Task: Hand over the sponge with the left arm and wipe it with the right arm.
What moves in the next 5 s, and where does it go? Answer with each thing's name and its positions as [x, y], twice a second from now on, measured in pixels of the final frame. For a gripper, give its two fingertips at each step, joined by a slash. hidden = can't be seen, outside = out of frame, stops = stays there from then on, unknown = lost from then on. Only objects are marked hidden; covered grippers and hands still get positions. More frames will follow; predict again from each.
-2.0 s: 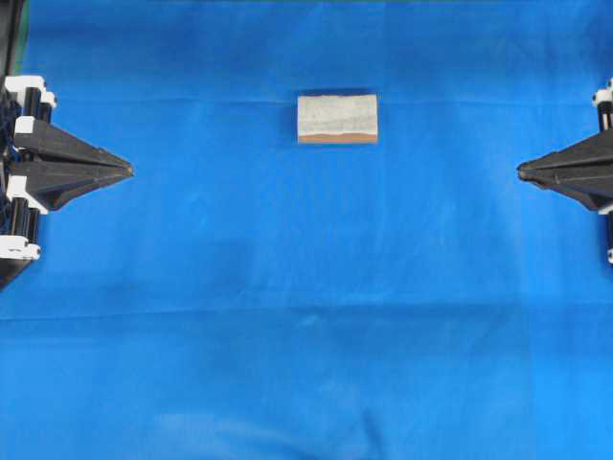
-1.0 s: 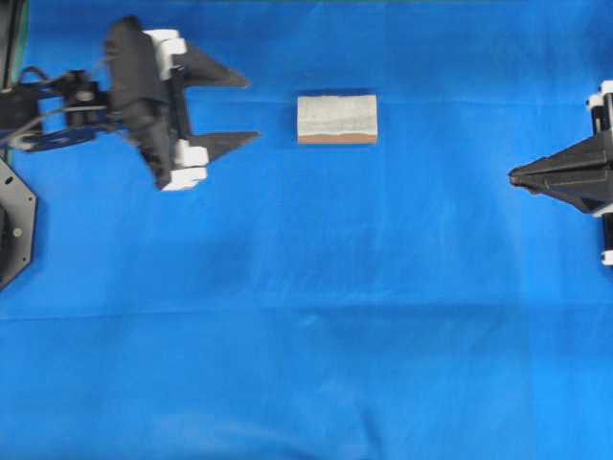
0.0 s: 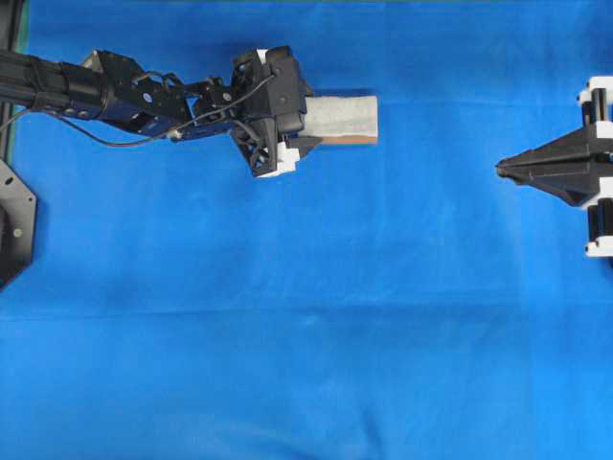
grey and orange sponge: [337, 119] [336, 144] [335, 169] [328, 205] [326, 218] [325, 217] [323, 216] [322, 214] [321, 214] [323, 215] [325, 225]
robot's left gripper: [311, 85]/[322, 144] [312, 102]/[317, 126] [311, 129]/[316, 157] [299, 198]/[302, 227] [299, 198]/[302, 227] [299, 199]/[302, 225] [299, 198]/[302, 225] [299, 197]/[302, 223] [305, 196]/[307, 221] [281, 166]/[283, 235] [235, 153]/[233, 226]
robot's right gripper: [506, 180]/[505, 159] [502, 181]/[502, 160] [490, 184]/[489, 163] [484, 184]/[483, 164] [452, 194]/[451, 172] [369, 247]/[368, 174] [339, 250]/[342, 182] [335, 244]/[338, 183] [335, 226]/[337, 197] [344, 226]/[346, 197] [344, 242]/[345, 216]

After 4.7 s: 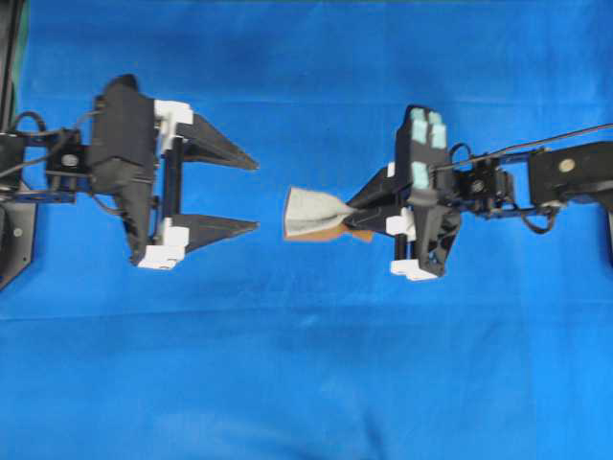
grey and orange sponge: [324, 216] [327, 231] [332, 207] [338, 158] [330, 188] [328, 252] [334, 199] [338, 150] [328, 228] [329, 262] [330, 239]
robot's left gripper: [257, 160]/[257, 231] [232, 153]/[230, 226] stops
robot's right gripper: [347, 229]/[348, 201] [348, 250]/[349, 226] [351, 230]/[353, 206] [360, 146]/[364, 122] [350, 210]/[352, 185] [356, 300]/[354, 274] [353, 188]/[354, 163] [357, 148]/[361, 124] [353, 281]/[351, 255] [357, 287]/[356, 261] [355, 200]/[357, 175]

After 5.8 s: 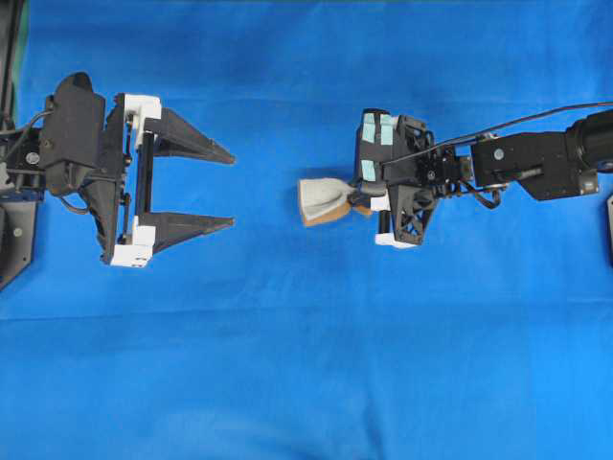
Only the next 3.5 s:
robot's left gripper: [232, 153]/[230, 227] [232, 153]/[230, 227] [232, 154]/[230, 227] [232, 154]/[230, 227] [179, 140]/[174, 218] [101, 138]/[93, 218] [91, 159]/[84, 231] [87, 158]/[80, 231]
robot's right gripper: [354, 205]/[356, 180] [352, 220]/[355, 160] [374, 199]/[380, 129] [376, 201]/[380, 129] [453, 181]/[461, 100] [539, 190]/[547, 112] [546, 208]/[549, 136] [546, 208]/[549, 136]

